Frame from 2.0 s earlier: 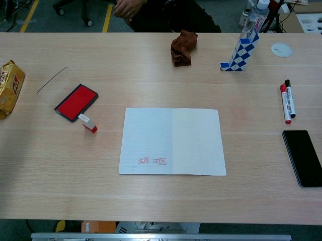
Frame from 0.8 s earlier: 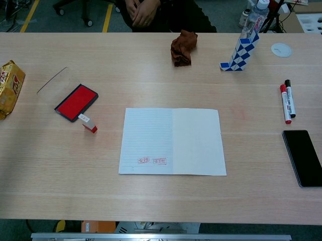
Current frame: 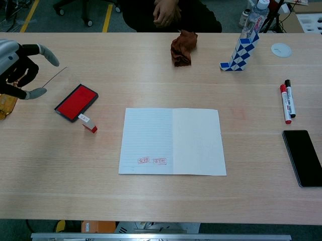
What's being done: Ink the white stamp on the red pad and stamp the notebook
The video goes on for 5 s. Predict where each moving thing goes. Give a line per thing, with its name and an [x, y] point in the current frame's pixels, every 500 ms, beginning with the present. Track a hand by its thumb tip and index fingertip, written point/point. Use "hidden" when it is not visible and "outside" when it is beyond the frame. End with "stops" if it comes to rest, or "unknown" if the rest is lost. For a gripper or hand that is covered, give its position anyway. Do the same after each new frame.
white stamp with red base: [88, 124] [88, 124] [88, 124] [88, 124] [88, 124] [88, 124] [88, 124] [88, 124] [89, 124] [88, 121] [81, 110]
silver robot hand: [45, 90]/[57, 65] [66, 101]/[82, 79] [73, 116]/[88, 101] [80, 124]/[94, 110] [83, 128]/[96, 113] [84, 128]/[94, 117] [85, 128]/[93, 118] [85, 126]/[92, 119] [85, 124]/[91, 120] [84, 122]/[89, 118] [77, 110]/[82, 106]
human hand on the right: [154, 15]/[154, 22] [147, 17]/[150, 22] [146, 16]/[148, 21] outside outside outside outside outside outside outside outside

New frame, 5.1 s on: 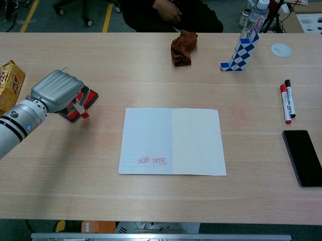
white stamp with red base: [80, 108] [72, 102] [72, 101] [74, 100] [77, 98] [102, 105] [124, 120] [136, 134] [135, 140] [135, 144] [136, 145]
silver robot hand: [75, 107]/[81, 104] [69, 101]/[75, 98] [69, 101]/[75, 98] [71, 100]/[76, 97] [74, 97]/[79, 94] [98, 103]/[105, 100] [120, 119]/[128, 116] [131, 133]/[141, 132] [130, 140]/[139, 138] [130, 143]/[140, 142] [131, 145]/[140, 144]

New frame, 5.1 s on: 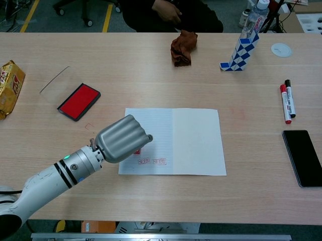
white stamp with red base: [136, 146] [136, 146] [134, 139] [133, 130] [135, 131] [137, 131] [137, 130] [137, 123] [137, 116] stops
silver robot hand: [131, 145]/[140, 144] [131, 145]/[141, 144] [129, 138]/[138, 137] [128, 130]/[138, 128] [130, 130]/[140, 129] [132, 131]/[142, 130] [132, 129]/[142, 128] [132, 122]/[141, 121] [132, 115]/[141, 114] stops

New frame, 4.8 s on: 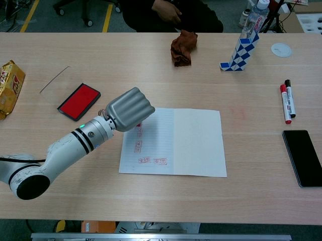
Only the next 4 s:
white stamp with red base: [137, 118] [136, 117] [120, 111] [103, 119] [103, 120] [105, 121] stops
silver robot hand: [132, 117]/[142, 116] [131, 116]/[140, 115] [115, 111]/[124, 109] [98, 118]/[107, 116] [98, 119]/[108, 117] [100, 121]/[110, 119] [99, 122]/[114, 118] [91, 117]/[111, 106] [76, 100]/[98, 80]

